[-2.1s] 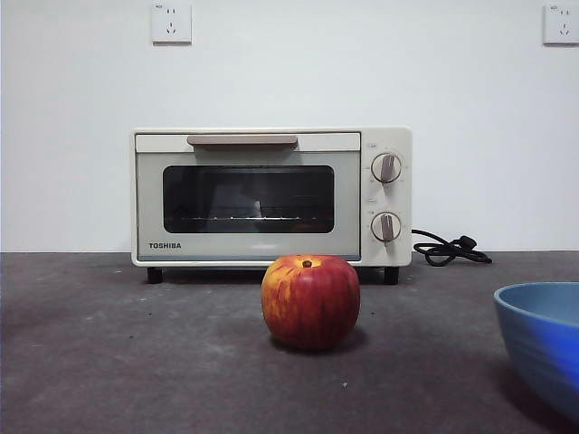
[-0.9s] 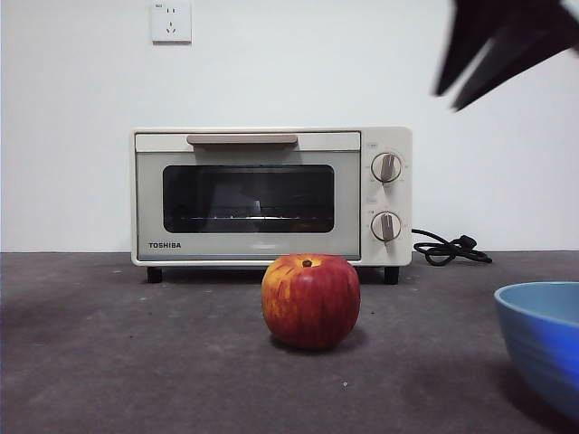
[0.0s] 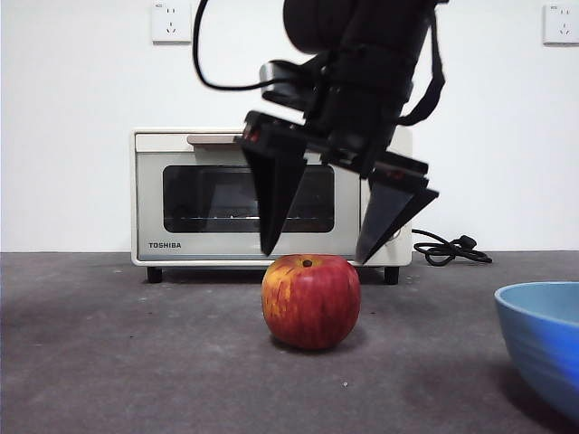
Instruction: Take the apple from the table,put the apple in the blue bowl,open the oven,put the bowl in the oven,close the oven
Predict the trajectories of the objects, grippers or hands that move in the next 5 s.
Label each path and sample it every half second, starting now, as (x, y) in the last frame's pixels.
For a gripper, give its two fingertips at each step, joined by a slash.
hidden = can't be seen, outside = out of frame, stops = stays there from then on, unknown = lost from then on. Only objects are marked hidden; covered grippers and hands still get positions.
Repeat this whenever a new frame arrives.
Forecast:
red apple: (310, 302) (311, 301) (347, 253) (500, 161) (563, 256) (572, 290) (573, 294) (575, 312) stops
oven door with glass window: (247, 196) (247, 196) (247, 196) (247, 196) (247, 196) (247, 196) (247, 196) (247, 196) (246, 197) (245, 199) (240, 211)
left gripper: outside outside outside outside (52, 55)/(57, 51) (145, 75)/(151, 71) (214, 124)/(219, 121) (235, 135)/(239, 132) (233, 139)/(238, 137) (238, 146)/(242, 144) (245, 183)/(251, 180)
right gripper: (267, 254)/(360, 263) (252, 314)/(359, 305) (297, 264)/(394, 254) (453, 177)/(550, 169) (548, 282)/(577, 276) (561, 316)/(577, 311) (562, 319)/(577, 314) (542, 312)/(577, 309) (502, 133)/(577, 119) outside outside

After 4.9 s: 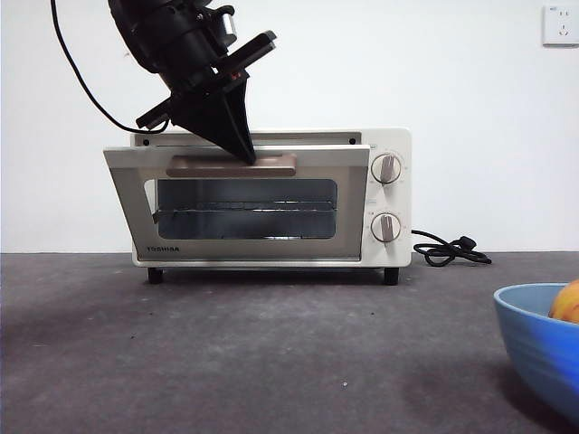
red apple: (574, 316) (574, 316) (574, 316) (574, 316) (574, 316) (574, 316) (574, 316) (546, 279) (477, 181) (305, 159) (276, 172)
blue bowl: (556, 345) (556, 345) (556, 345) (556, 345) (556, 345) (556, 345) (556, 345) (533, 304) (472, 198) (302, 169) (274, 183)
oven door with glass window: (242, 203) (235, 238) (235, 241) (233, 268) stops
left gripper: (250, 165)/(255, 161) (228, 255)/(234, 251) (228, 257)/(234, 254) (224, 269)/(231, 266) (194, 126)/(205, 122) outside outside outside outside outside outside
right gripper: outside outside outside outside outside outside outside outside (547, 185)/(559, 185) (357, 168)/(363, 171) (323, 179)/(327, 183)

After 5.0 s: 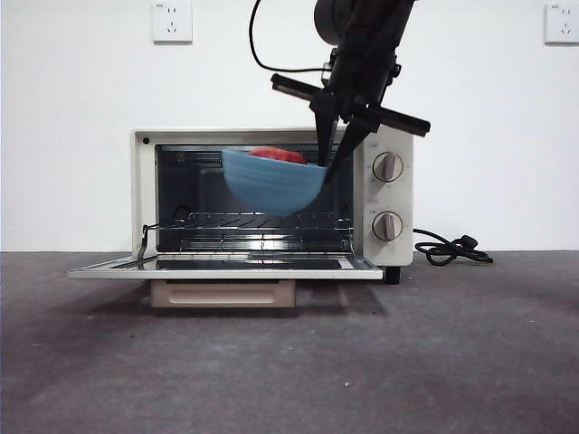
red apple: (275, 172) (296, 179) (299, 186) stops
blue bowl: (273, 183) (295, 187) (298, 195) stops
left gripper: outside outside outside outside outside outside outside outside (9, 6)/(20, 4) (39, 82)/(46, 77) (37, 185)/(42, 180)
right gripper: (322, 179)/(327, 183) (339, 186)/(343, 189) (339, 192)/(343, 196) (338, 187)/(357, 199) (338, 185)/(358, 196) (331, 184)/(350, 189) (338, 131)/(358, 134) (343, 21)/(364, 27) outside outside outside

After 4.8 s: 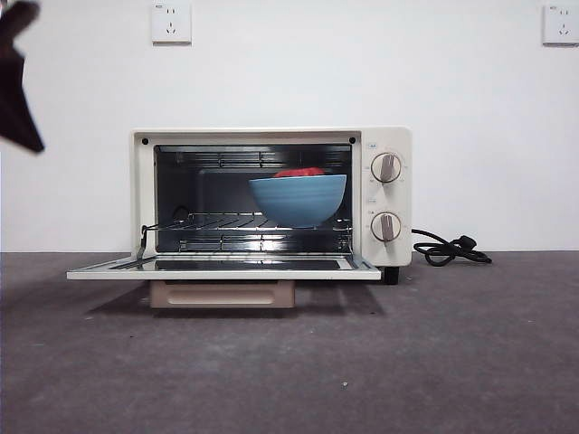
red apple: (299, 191) (299, 191) (299, 191) (299, 191) (299, 191) (299, 189) (300, 182) (300, 177) hidden (298, 186) (298, 186)
blue bowl: (299, 199) (299, 199) (299, 199) (299, 199) (299, 199) (299, 197) (299, 190) (299, 184) (298, 187) (298, 193) (298, 193)
oven door with glass window: (233, 269) (233, 269) (233, 269) (233, 269) (233, 268) (233, 264) (237, 232) (242, 207) (245, 198) stops
left gripper: (38, 153)/(43, 147) (34, 241)/(40, 236) (36, 309)/(42, 303) (60, 301)/(65, 295) (71, 299)/(75, 294) (77, 292)/(81, 287) (105, 245)/(109, 241) (128, 196)/(132, 192) (143, 145)/(146, 141) (155, 90)/(158, 86) outside

